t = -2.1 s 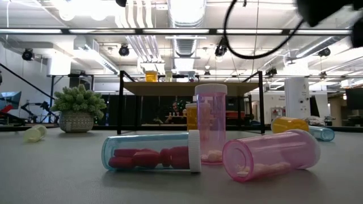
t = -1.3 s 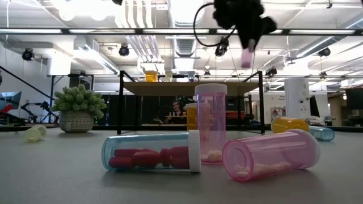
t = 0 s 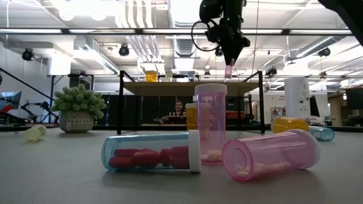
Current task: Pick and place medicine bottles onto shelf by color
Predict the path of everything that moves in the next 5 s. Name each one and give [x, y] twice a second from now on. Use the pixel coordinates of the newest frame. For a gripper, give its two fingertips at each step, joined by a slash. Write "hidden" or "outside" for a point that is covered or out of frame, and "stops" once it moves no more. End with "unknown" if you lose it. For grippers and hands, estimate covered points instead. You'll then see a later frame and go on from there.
robot's right gripper: [228, 65]/[231, 66] [228, 70]/[231, 70] [228, 70]/[231, 70] [228, 70]/[231, 70] [229, 71]/[231, 71] [228, 71]/[230, 72] [228, 71]/[230, 72] [226, 71]/[228, 72] [226, 69]/[230, 70] [242, 61]/[246, 62] [231, 58]/[239, 63]

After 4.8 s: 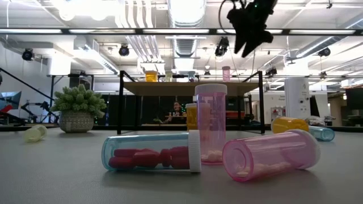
small pink pill bottle: [226, 75] [226, 75] [226, 75] [226, 75] [226, 75] [226, 75] [223, 75] [218, 75] [213, 75] [215, 76] [215, 77]
robot's right gripper: [234, 53]/[241, 57] [228, 71]/[236, 73] [222, 71]/[231, 75] [217, 79]/[226, 81] [218, 78]/[224, 80] [219, 79]/[223, 80] [215, 74]/[219, 75] [216, 71]/[221, 72] [205, 81]/[210, 81] [210, 82]/[215, 82] [210, 84]/[214, 84]

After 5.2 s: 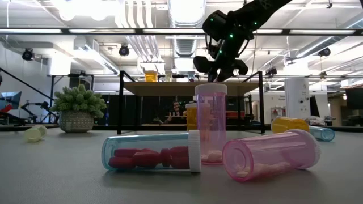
robot's right gripper: [209, 83]/[214, 84] [206, 82]/[215, 83] [212, 79]/[225, 81] [226, 59]/[240, 67] [292, 55]/[311, 60] [339, 74]/[354, 74] [322, 97]/[343, 101] [299, 89]/[318, 102] [307, 110]/[330, 114] [311, 135]/[331, 132] [312, 139]/[329, 135]

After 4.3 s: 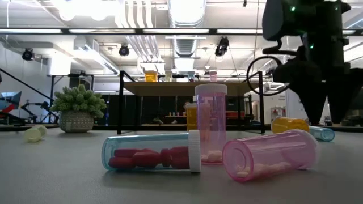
blue pill bottle: [319, 133] [320, 132] [322, 132] [324, 131] [276, 83] [213, 37] [193, 39] [187, 60] [190, 70] [192, 73] [193, 75]
robot's right gripper: [315, 126]/[335, 125] [312, 140]/[331, 136] [313, 137]/[323, 135] [314, 133]/[319, 132] [267, 83]/[272, 86] [205, 27]/[209, 31] [192, 50]/[197, 53] [182, 65]/[187, 66] [188, 66]/[193, 67] [190, 69]/[194, 70] [190, 73]/[195, 74]

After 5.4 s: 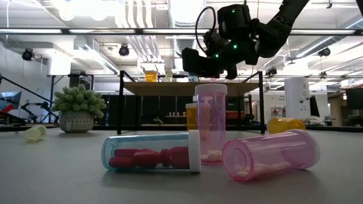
robot's right gripper: [191, 74]/[196, 75] [192, 74]/[197, 76] [192, 75]/[197, 76] [191, 75]/[196, 76] [191, 75]/[195, 76] [189, 77]/[194, 78] [188, 77]/[195, 79] [190, 74]/[201, 77] [195, 56]/[205, 66] [212, 17]/[215, 42] [271, 16]/[262, 49]

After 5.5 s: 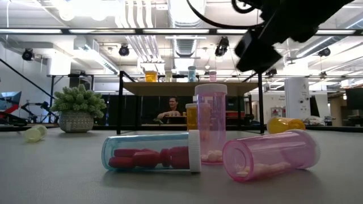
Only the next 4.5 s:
tall pink pill bottle: [211, 124] [211, 124] [211, 124] [212, 124] [211, 124] [204, 58] [214, 46] [217, 52] [217, 63] [218, 74]
robot's right gripper: [260, 42]/[238, 67] [227, 70]/[198, 84] [228, 80]/[199, 93] [220, 83]/[200, 91] [216, 85]/[202, 91] [209, 25]/[199, 37] [214, 29]/[216, 34] [220, 52]/[225, 54] [214, 65]/[219, 67] [215, 66]/[220, 67]

